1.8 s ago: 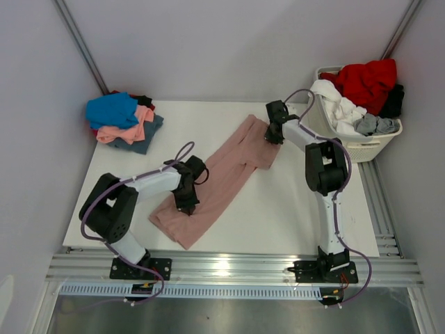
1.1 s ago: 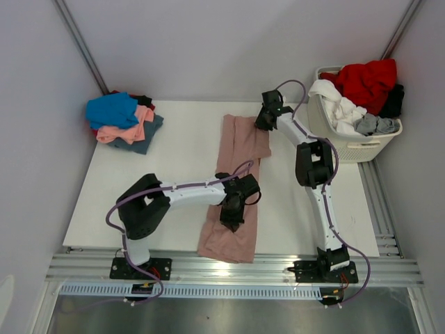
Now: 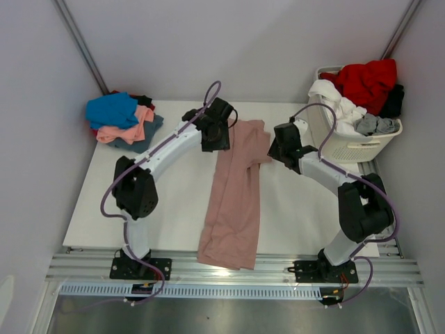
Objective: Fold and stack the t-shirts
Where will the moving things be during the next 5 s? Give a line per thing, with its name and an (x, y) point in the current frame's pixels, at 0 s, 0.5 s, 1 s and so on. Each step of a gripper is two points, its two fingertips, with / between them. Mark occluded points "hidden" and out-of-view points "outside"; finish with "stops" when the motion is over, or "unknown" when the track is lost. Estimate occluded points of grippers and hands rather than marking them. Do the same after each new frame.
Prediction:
robot's left gripper: (213, 151)/(224, 149) (228, 141)/(240, 139) (233, 153)/(244, 151) (227, 156)/(238, 155) (235, 159)/(236, 158) (234, 160)/(234, 160) (217, 152)/(217, 152) (214, 158)/(219, 156) (229, 157)/(235, 155) (228, 154)/(234, 152) (218, 155)/(223, 153)
robot's right gripper: (272, 151)/(280, 154) (245, 167)/(251, 169) (245, 189)/(250, 190) (247, 192)/(251, 193) (247, 194)/(251, 194) (247, 197)/(250, 197) (248, 199)/(251, 199) (246, 199)/(249, 199) (243, 206)/(245, 206) (243, 208)/(243, 208) (249, 211)/(249, 211)

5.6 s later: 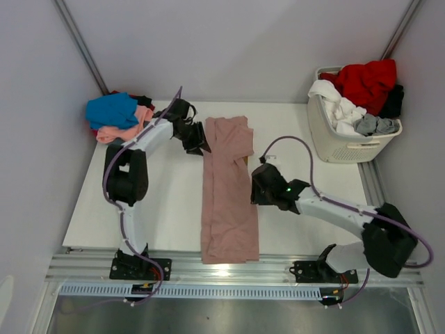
dusty pink t-shirt: (229, 191) (229, 191) (229, 191) (229, 191) (229, 191) (229, 191) (229, 189) (229, 183) (229, 181) (229, 184) (229, 190)
robot's left gripper: (204, 155)/(211, 152) (203, 199)/(211, 197) (198, 227)/(205, 225) (200, 236)/(206, 235) (209, 243)/(215, 242) (209, 245)/(215, 244) (214, 237)/(214, 237) (215, 230)/(215, 230) (214, 223)/(214, 223) (214, 226)/(214, 226) (207, 243)/(207, 243)
robot's right gripper: (252, 197)/(261, 197) (266, 204)/(279, 205) (267, 224)/(279, 226) (257, 230)/(267, 232) (247, 236)/(254, 237) (248, 239)/(248, 239) (249, 235)/(249, 235) (249, 223)/(249, 223) (251, 213)/(251, 213) (250, 218)/(250, 218) (256, 239)/(256, 239)

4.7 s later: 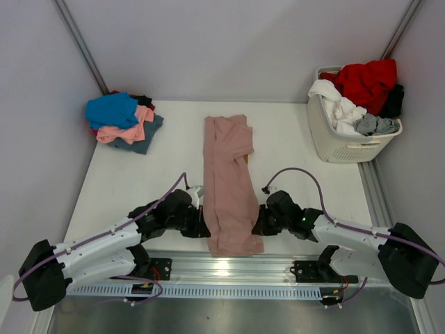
dusty pink t-shirt: (229, 186) (229, 193) (229, 193) (229, 193) (229, 193) (229, 194) (229, 194) (231, 185) (234, 169) (235, 161) (235, 161)
robot's left gripper: (210, 234)/(210, 234) (206, 250)/(207, 250) (199, 255)/(211, 256) (203, 230)/(216, 232) (209, 196)/(209, 196) (222, 181)/(222, 181) (219, 188)/(219, 188) (219, 185)/(219, 185) (213, 157)/(213, 157) (208, 155)/(208, 155) (203, 147)/(217, 142)
robot's right gripper: (253, 231)/(253, 231) (248, 240)/(257, 240) (257, 246)/(268, 245) (261, 234)/(270, 234) (251, 203)/(252, 203) (234, 184)/(234, 184) (230, 182)/(235, 182) (231, 179)/(231, 179) (237, 160)/(237, 160) (238, 149)/(241, 149) (253, 144)/(264, 146)

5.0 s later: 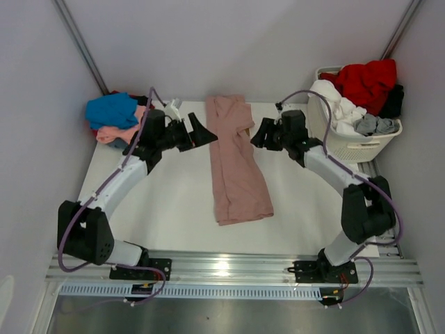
dusty pink t-shirt: (235, 161) (235, 161) (235, 161) (235, 161) (235, 160) (235, 159) (235, 159) (235, 159) (233, 161) (227, 166) (227, 166)
robot's left gripper: (202, 143)/(217, 138) (211, 206)/(224, 203) (208, 221)/(222, 218) (222, 218)/(235, 215) (231, 226)/(237, 225) (231, 229)/(232, 229) (224, 225)/(235, 224) (231, 219)/(235, 219) (224, 223)/(224, 223) (209, 224)/(209, 224) (210, 222)/(210, 222)
robot's right gripper: (251, 142)/(262, 143) (268, 191)/(278, 193) (270, 206)/(279, 208) (268, 207)/(276, 210) (265, 208)/(268, 209) (263, 209)/(263, 209) (262, 210)/(262, 210) (262, 211)/(262, 211) (264, 210)/(265, 210) (261, 200)/(262, 200) (255, 202)/(261, 204)

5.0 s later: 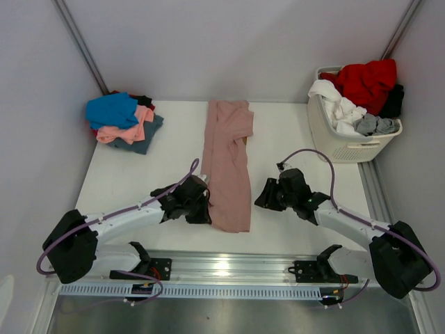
dusty pink t-shirt: (227, 166) (227, 166) (227, 166) (227, 166) (227, 161) (228, 153) (228, 148) (227, 145) (227, 143) stops
robot's left gripper: (210, 222)/(210, 222) (210, 224)/(210, 224) (210, 225)/(210, 225) (209, 224)/(209, 224) (208, 220)/(208, 220) (211, 200)/(211, 200) (216, 179)/(216, 179) (216, 168)/(216, 168) (213, 155)/(213, 155) (221, 147)/(221, 147) (213, 145)/(218, 142)
robot's right gripper: (255, 202)/(261, 204) (254, 221)/(263, 223) (249, 222)/(255, 224) (245, 224)/(245, 224) (246, 215)/(246, 215) (247, 197)/(247, 197) (243, 176)/(243, 176) (245, 159)/(245, 159) (244, 152)/(244, 152) (243, 144)/(243, 144) (243, 140)/(247, 142)

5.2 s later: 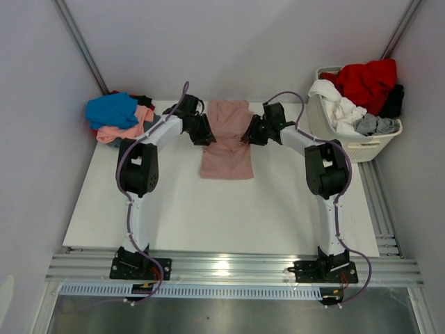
robot's left gripper: (209, 145)/(216, 141) (205, 153)/(213, 149) (210, 149)/(217, 145) (220, 149)/(226, 146) (215, 137)/(221, 134) (209, 132)/(214, 129) (208, 146)/(212, 144) (212, 141)/(216, 139) (200, 140)/(204, 137) (204, 158)/(209, 154) (207, 173)/(212, 169)
robot's right gripper: (243, 139)/(249, 142) (247, 132)/(254, 134) (238, 136)/(238, 136) (226, 138)/(226, 138) (229, 136)/(229, 137) (234, 134)/(236, 134) (234, 142)/(234, 142) (233, 140)/(234, 140) (252, 131)/(255, 132) (255, 153)/(263, 156) (252, 163)/(260, 167)

